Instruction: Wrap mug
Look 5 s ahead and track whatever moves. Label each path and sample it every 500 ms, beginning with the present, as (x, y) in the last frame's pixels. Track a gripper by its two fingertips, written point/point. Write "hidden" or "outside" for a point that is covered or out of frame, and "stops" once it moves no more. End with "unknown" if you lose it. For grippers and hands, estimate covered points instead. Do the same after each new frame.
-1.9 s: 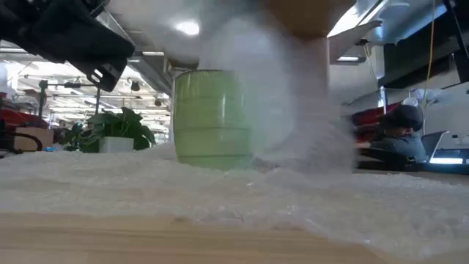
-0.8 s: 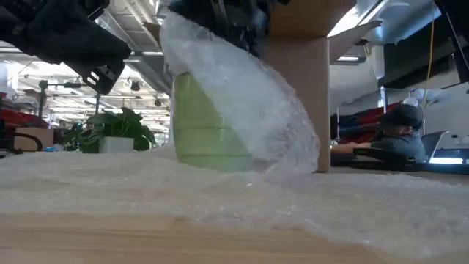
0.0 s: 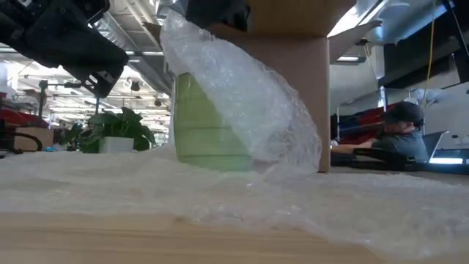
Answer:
green mug: (221, 120) (223, 120) (223, 120) (223, 120) (223, 120) (223, 120) (223, 120) (222, 120) (218, 120) (214, 120) (208, 119)
bubble wrap sheet: (238, 105) (236, 110) (236, 111) (236, 111) (236, 111) (236, 111) (236, 111) (229, 109) (195, 101) (161, 93) (151, 90)
bubble wrap sheet: (238, 191) (238, 191) (238, 191) (238, 191) (238, 191) (238, 191) (238, 191) (238, 191) (238, 194) (238, 196) (238, 201)
left gripper: (128, 58)/(104, 96) (112, 52)/(91, 95) (92, 86)/(62, 101) (62, 81)/(32, 100) (53, 94)/(17, 116) (47, 113)/(10, 133) (33, 147)/(13, 154) (25, 150)/(3, 157) (48, 132)/(20, 153) (70, 114)/(37, 148) (84, 108)/(47, 137)
right gripper: (192, 28)/(220, 26) (197, 60)/(229, 64) (197, 69)/(227, 73) (195, 70)/(224, 73) (194, 69)/(223, 73) (193, 69)/(223, 73) (193, 68)/(223, 73) (193, 68)/(222, 72) (190, 66)/(218, 72) (187, 65)/(215, 71) (162, 41)/(192, 48)

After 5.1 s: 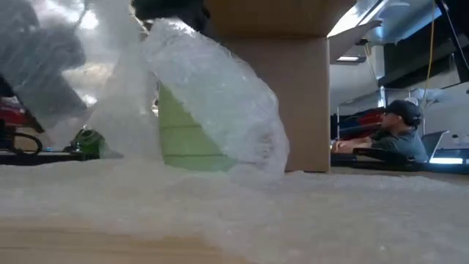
green mug: (207, 119) (207, 119) (207, 119) (207, 119) (207, 119) (207, 119) (207, 119) (215, 119) (249, 123) (259, 142) (259, 142)
bubble wrap sheet: (150, 90) (155, 90) (163, 90) (171, 93) (174, 95) (175, 97) (177, 95) (191, 94) (233, 105) (214, 116) (213, 116)
left gripper: (86, 107)/(48, 135) (97, 88)/(62, 125) (108, 70)/(75, 117) (116, 59)/(82, 96) (102, 57)/(67, 93) (60, 82)/(35, 105) (63, 87)/(39, 107) (103, 77)/(75, 100) (140, 88)/(118, 91) (141, 92)/(123, 89) (142, 93)/(123, 90)
right gripper: (155, 35)/(187, 43) outside (132, 17)/(158, 11) (155, 28)/(179, 26) (173, 37)/(193, 35) (178, 41)/(196, 38) (168, 32)/(183, 30) (155, 19)/(167, 18) outside outside (270, 59)/(280, 54)

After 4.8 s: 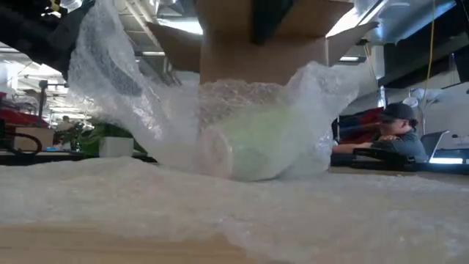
green mug: (259, 142) (259, 142) (259, 142) (248, 137) (238, 132) (210, 123) (190, 122) (186, 122) stops
bubble wrap sheet: (214, 116) (213, 116) (199, 112) (183, 109) (166, 105) (150, 100) (144, 100) (143, 103) stops
right gripper: (255, 43)/(264, 40) (293, 82)/(305, 75) (353, 37)/(366, 35) (315, 57)/(348, 66) (276, 78)/(330, 97) (219, 68)/(283, 101) (178, 53)/(254, 71) (185, 49)/(253, 50) (197, 52)/(255, 37) (198, 51)/(238, 31) (179, 30)/(205, 22)

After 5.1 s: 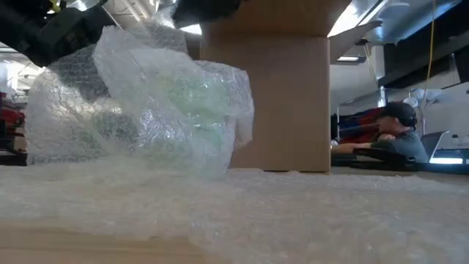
green mug: (185, 122) (185, 122) (187, 122) (189, 122) (189, 122) (189, 122) (189, 122) (188, 122) (195, 121) (204, 122) (203, 122)
bubble wrap sheet: (143, 104) (143, 103) (158, 96) (155, 92) (148, 89) (149, 89) (151, 89) (152, 90) (166, 102) (182, 103) (178, 103)
left gripper: (140, 97)/(117, 94) (140, 97)/(117, 95) (139, 94)/(116, 95) (132, 62)/(103, 70) (106, 45)/(79, 60) (116, 35)/(87, 50) (126, 25)/(95, 39) (121, 33)/(88, 55) (101, 62)/(66, 98) (100, 87)/(69, 123) (117, 109)/(91, 135)
right gripper: (174, 25)/(198, 21) (164, 29)/(180, 24) outside (234, 4)/(249, 6) (198, 9)/(220, 12) (199, 12)/(223, 17) (201, 16)/(227, 22) (187, 26)/(224, 35) (183, 57)/(220, 65) (197, 62)/(222, 66) (193, 61)/(219, 65)

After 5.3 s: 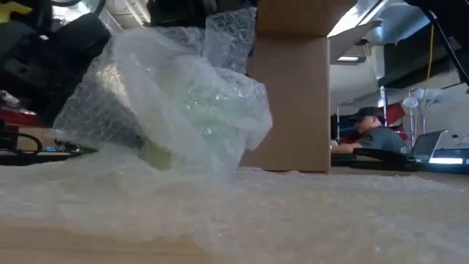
green mug: (196, 120) (203, 120) (209, 120) (209, 120) (207, 120) (207, 120) (207, 120) (206, 120) (206, 120) (204, 119) (196, 118)
bubble wrap sheet: (170, 102) (177, 99) (183, 96) (183, 96) (175, 95) (175, 95) (176, 95) (176, 95) (175, 95) (171, 94) (159, 91)
bubble wrap sheet: (237, 205) (235, 208) (232, 210) stops
left gripper: (143, 128)/(121, 144) (150, 112)/(129, 128) (158, 95)/(138, 113) (150, 117)/(128, 139) (154, 121)/(128, 143) (155, 100)/(130, 119) (156, 79)/(132, 96) (158, 62)/(134, 77) (159, 60)/(135, 77) (158, 56)/(133, 75) (147, 45)/(122, 63)
right gripper: (180, 60)/(209, 65) (195, 52)/(222, 59) (211, 44)/(236, 53) (209, 53)/(239, 61) (205, 48)/(234, 57) (206, 47)/(234, 56) (206, 46)/(233, 54) (206, 46)/(233, 53) (205, 47)/(232, 55) (201, 46)/(229, 54) (188, 39)/(217, 48)

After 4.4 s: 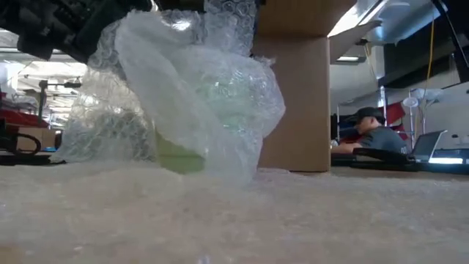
green mug: (205, 120) (198, 119) (192, 118) (189, 117) (189, 117) (190, 116) (192, 116) (186, 115) stops
bubble wrap sheet: (174, 95) (161, 91) (155, 89) (156, 89) (157, 89) (168, 91) (185, 94) (178, 94) (171, 95) stops
left gripper: (160, 59)/(136, 77) (149, 47)/(124, 66) (143, 43)/(116, 63) (143, 47)/(113, 72) (143, 45)/(112, 72) (140, 43)/(113, 72) (128, 60)/(105, 95) (137, 62)/(114, 87) (140, 65)/(114, 84) (145, 60)/(119, 79) (152, 53)/(127, 73)
right gripper: (204, 48)/(232, 56) (191, 41)/(220, 49) (186, 39)/(215, 47) (190, 41)/(219, 49) (180, 31)/(205, 35) (184, 35)/(211, 40) (183, 44)/(213, 48) (178, 48)/(208, 51) (182, 48)/(211, 53) (185, 51)/(215, 56) (186, 54)/(218, 59)

